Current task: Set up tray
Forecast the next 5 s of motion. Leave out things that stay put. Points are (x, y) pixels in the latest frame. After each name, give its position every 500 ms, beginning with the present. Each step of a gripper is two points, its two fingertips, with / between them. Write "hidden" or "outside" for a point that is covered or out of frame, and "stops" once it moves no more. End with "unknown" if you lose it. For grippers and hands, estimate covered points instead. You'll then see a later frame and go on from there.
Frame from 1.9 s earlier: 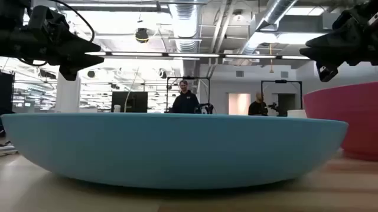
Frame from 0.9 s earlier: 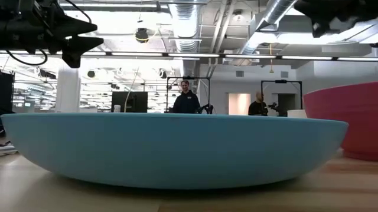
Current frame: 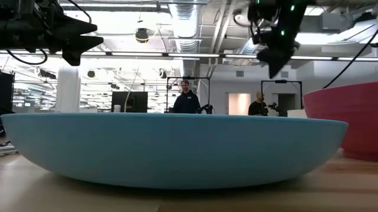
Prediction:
white mug: (302, 124) (302, 124) (302, 124) (302, 124) (291, 116) (263, 98) (249, 106) (244, 113) (243, 115) (242, 117) (240, 118)
robot's right gripper: (272, 82)/(274, 79) (287, 92)/(291, 91) (290, 110)/(294, 108) (291, 116)/(294, 115) (292, 115)/(293, 115) (256, 87)/(257, 87) (243, 99)/(243, 99) (236, 106)/(236, 106) (236, 106)/(237, 106) (236, 106)/(237, 106) (232, 105)/(234, 105)

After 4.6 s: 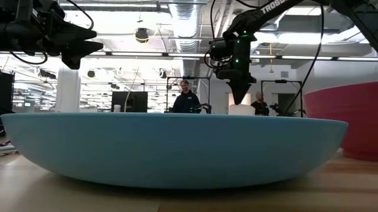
blue plate: (175, 150) (175, 150) (175, 150) (175, 150) (175, 150) (175, 150) (177, 152) (182, 157) (186, 161) (177, 143) (179, 114)
robot's right gripper: (235, 105)/(236, 105) (231, 104)/(233, 104) (217, 70)/(218, 72) (222, 63)/(223, 66) (231, 94)/(236, 98) (233, 119)/(239, 124) (236, 129)/(240, 132) (236, 151)/(239, 154) (234, 147)/(234, 147) (209, 108)/(209, 108) (205, 99)/(205, 99)

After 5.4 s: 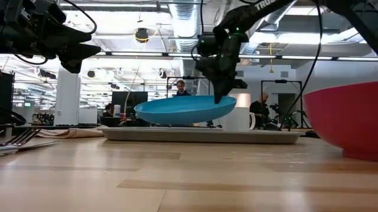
white mug: (237, 120) (237, 120) (237, 120) (237, 120) (237, 120) (237, 120) (240, 120) (245, 121) (246, 121) hidden (244, 121)
blue plate: (185, 110) (187, 115) (183, 128) (183, 128) (183, 128) (183, 128) (191, 129) (206, 129) (213, 130) (226, 124) (231, 124)
robot's right gripper: (215, 104)/(215, 104) (214, 105)/(216, 106) (201, 101)/(204, 102) (199, 101)/(200, 101) (206, 99)/(205, 100) (209, 119)/(206, 119) (207, 127)/(206, 126) (214, 127)/(214, 127) (223, 127)/(223, 127) (239, 137)/(239, 137) (235, 128)/(235, 128)

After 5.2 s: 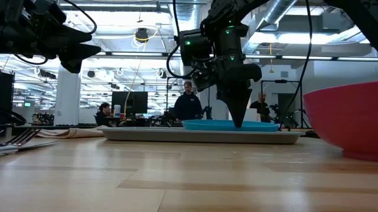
robot's left gripper: (100, 48)/(92, 38) (100, 48)/(92, 38) (100, 47)/(92, 37) (100, 47)/(92, 37) (100, 47)/(92, 37) (100, 56)/(92, 46) (114, 52)/(105, 42) (161, 47)/(152, 39) (206, 52)/(201, 49) (230, 58)/(225, 57) (227, 77)/(224, 77)
robot's right gripper: (236, 128)/(236, 128) (237, 128)/(237, 128) (230, 110)/(228, 111) (253, 76)/(252, 78) (296, 58)/(296, 66) (362, 24)/(359, 41) outside outside outside outside outside

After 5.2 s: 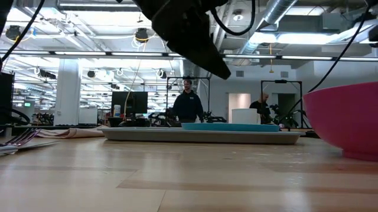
pink bowl: (371, 120) (371, 120) (369, 117) (361, 102) (326, 94) (278, 89) (250, 89) (240, 100) (231, 111) (229, 114) (230, 116)
robot's left gripper: (228, 75)/(228, 75) (241, 66)/(244, 63) (241, 65)/(243, 63) (242, 64)/(245, 61) (250, 53)/(253, 50) (232, 58)/(233, 58) (203, 28)/(204, 24) (164, 10)/(162, 3) (154, 17)/(151, 9) stops
robot's right gripper: outside outside outside outside (367, 91)/(367, 91) (295, 97)/(295, 97) (253, 88)/(253, 88) (243, 100)/(243, 100) (236, 115)/(236, 115) stops

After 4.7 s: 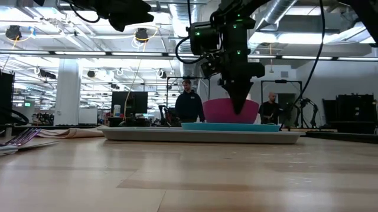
robot's left gripper: (154, 17)/(151, 9) (154, 17)/(151, 9) (154, 16)/(151, 8) (152, 20)/(148, 12) (142, 14)/(136, 4) (113, 7)/outside (106, 28)/(96, 16) (103, 71)/(97, 62) (87, 84)/(86, 80) (76, 111)/(76, 115) (75, 118)/(75, 124)
robot's right gripper: (236, 115)/(235, 115) (236, 115)/(235, 115) (231, 90)/(229, 91) (263, 62)/(260, 64) (307, 58)/(301, 62) (313, 61)/(307, 66) (316, 71)/(309, 77) (318, 83)/(311, 89) (302, 77)/(296, 83) (264, 71)/(260, 75) (257, 74)/(252, 77)

